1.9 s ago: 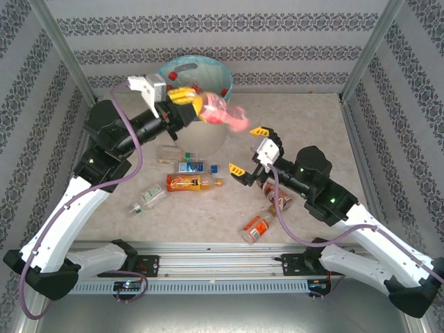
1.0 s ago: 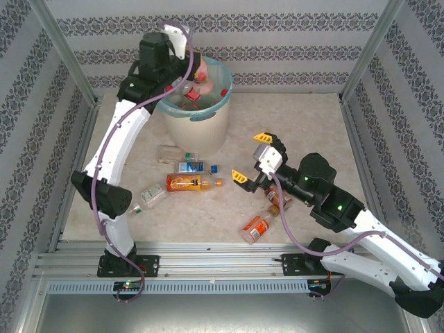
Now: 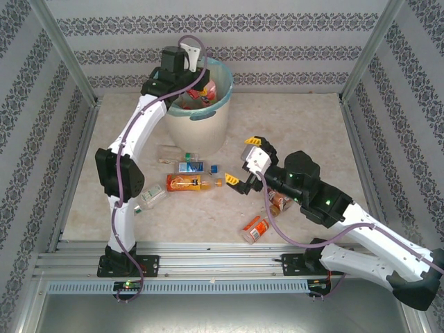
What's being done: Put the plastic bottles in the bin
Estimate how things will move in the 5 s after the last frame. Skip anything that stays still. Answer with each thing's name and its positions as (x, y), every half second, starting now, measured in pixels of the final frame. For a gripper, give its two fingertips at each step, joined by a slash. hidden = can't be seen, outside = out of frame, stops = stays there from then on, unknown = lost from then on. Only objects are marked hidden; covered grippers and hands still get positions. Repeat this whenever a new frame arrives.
pink-label bottle with white cap: (205, 92) (200, 91) (196, 91) (198, 92) (194, 94) (194, 94) hidden hidden hidden (194, 94) (194, 94)
robot's left gripper: (200, 73)/(205, 74) (189, 72)/(193, 72) (180, 72)/(185, 70) (193, 75)/(202, 75) (172, 72)/(193, 72) (173, 69)/(188, 70) (204, 94)/(220, 103) (166, 140)/(185, 146) (142, 136)/(163, 139) stops
robot's right gripper: (226, 173)/(244, 145) (224, 173)/(240, 145) (223, 174)/(239, 145) (221, 176)/(237, 147) (220, 176)/(236, 148) (222, 167)/(241, 141) (248, 164)/(268, 154) (210, 190)/(220, 172) (202, 194)/(206, 178) (202, 199)/(206, 182) (205, 197)/(208, 184)

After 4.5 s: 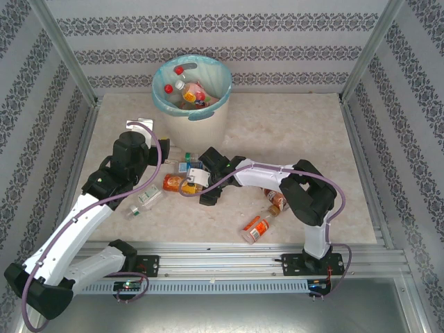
orange juice bottle with orange cap: (188, 186) (197, 183) (207, 180) (216, 163) (226, 144) (227, 134) (221, 121) (211, 91) (204, 70) (207, 84) (207, 92)
robot's left gripper: (142, 136)/(163, 139) (144, 136)/(166, 139) (153, 128)/(175, 133) (185, 115)/(205, 122) (204, 110)/(216, 118) (208, 111)/(218, 118) (211, 111)/(215, 114) (189, 65)/(199, 68) (192, 55)/(203, 58) (198, 69)/(208, 72) (197, 80)/(207, 82)
robot's right gripper: (202, 199)/(206, 182) (205, 197)/(208, 184) (223, 197)/(227, 184) (239, 173)/(248, 160) (237, 166)/(246, 154) (231, 159)/(240, 148) (225, 161)/(237, 145) (234, 152)/(256, 131) (247, 146)/(274, 127) (246, 147)/(272, 128) (245, 148)/(271, 129)

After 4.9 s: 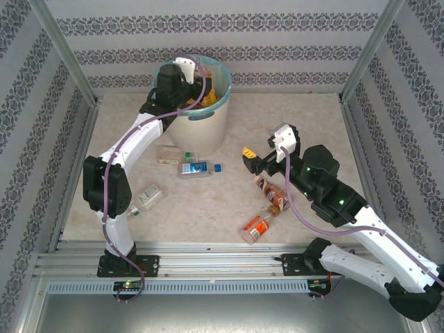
orange juice bottle with orange cap: (207, 92) (207, 94) (205, 93) (207, 95) (212, 99) stops
robot's left gripper: (198, 77)/(208, 79) (197, 83)/(207, 85) (186, 68)/(204, 70) (193, 69)/(195, 69) (210, 85)/(211, 85) (201, 66)/(207, 66) (189, 91)/(198, 94) (161, 144)/(173, 146) (171, 159)/(182, 162) (176, 157)/(187, 160) (176, 155)/(187, 159)
robot's right gripper: (245, 147)/(272, 129) (244, 150)/(270, 131) (244, 150)/(269, 131) (243, 150)/(268, 132) (242, 150)/(268, 132) (243, 150)/(268, 132) (239, 161)/(261, 146) (201, 199)/(208, 177) (234, 184)/(252, 172) (263, 192)/(285, 189) (264, 199)/(283, 196)

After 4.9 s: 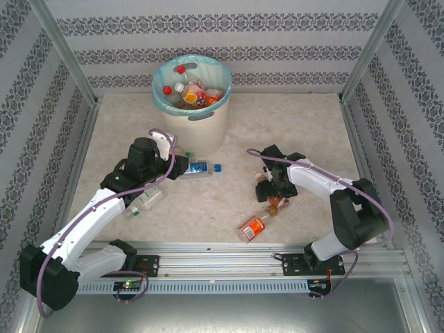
orange juice bottle with orange cap: (212, 99) (212, 99) (212, 99) (212, 99) (212, 99) hidden hidden (214, 100) (216, 101) (220, 105) (219, 103)
brown coffee bottle: (273, 193) (270, 176) (255, 153) (225, 155) (223, 153) (207, 87) (206, 90) (206, 92) (209, 96) (211, 102) (210, 102)
clear bottle with orange label and gold cap: (256, 225) (250, 215) (246, 206) (246, 205) (246, 207) (246, 212) (246, 210) stops
robot's left gripper: (176, 155)/(187, 159) (176, 151)/(188, 155) (197, 136)/(208, 141) (215, 134)/(221, 140) (217, 135)/(220, 139) (188, 67)/(196, 71) (199, 64)/(207, 67) (203, 80)/(210, 83) (208, 84)/(215, 87) (212, 87)/(223, 92) (209, 68)/(223, 73)
robot's right gripper: (263, 198)/(283, 195) (268, 191)/(282, 188) (251, 167)/(263, 161) (225, 172)/(234, 164) (220, 170)/(231, 158) (237, 154)/(261, 140) (245, 155)/(271, 143) (244, 158)/(270, 146) (241, 159)/(266, 147) stops

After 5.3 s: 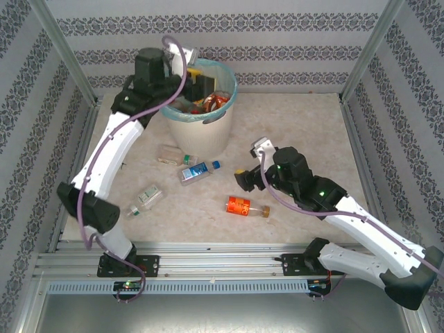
clear bottle with orange label and gold cap: (246, 207) (246, 209) (246, 208) (246, 207) (243, 180) (239, 159) (235, 157) (210, 110) (191, 91) hidden hidden
robot's left gripper: (202, 74)/(215, 80) (192, 123)/(203, 136) (192, 133)/(202, 148) (186, 131)/(199, 148) (197, 127)/(208, 145) (229, 141)/(232, 167) (238, 146)/(239, 160) (222, 103)/(231, 118) (176, 55)/(193, 61) (181, 78)/(196, 84) (185, 88)/(204, 97)
robot's right gripper: (238, 171)/(260, 155) (241, 218)/(249, 194) (243, 223)/(248, 202) (243, 215)/(246, 202) (238, 186)/(246, 172) (230, 170)/(239, 156) (224, 172)/(232, 157) (234, 158)/(257, 136) (248, 150)/(275, 133) (250, 151)/(278, 135) (249, 153)/(276, 139)

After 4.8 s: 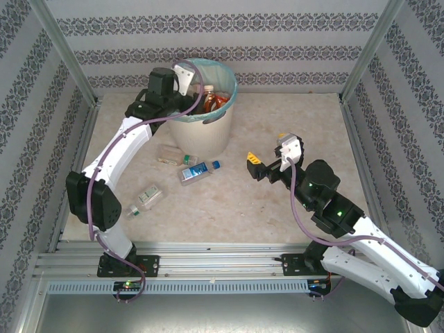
blue-label water bottle: (198, 172) (198, 172) (198, 172) (198, 173) (199, 173) (199, 173) (204, 176) (213, 179) (225, 184) (229, 186) (230, 187)
robot's left gripper: (183, 89)/(200, 97) (191, 89)/(206, 96) (184, 89)/(198, 94) (153, 152)/(170, 153) (143, 150)/(162, 149) (144, 149)/(164, 149) (148, 147)/(168, 148) (148, 144)/(168, 145) (148, 144)/(168, 145) (151, 139)/(170, 140) (151, 140)/(170, 140)
robot's right gripper: (250, 153)/(277, 137) (245, 155)/(271, 141) (222, 167)/(240, 147) (194, 189)/(195, 166) (189, 189)/(188, 167) (193, 189)/(191, 170) (196, 189)/(195, 172) (209, 200)/(209, 179) (212, 194)/(215, 179) (218, 199)/(225, 179) (226, 199)/(229, 187)

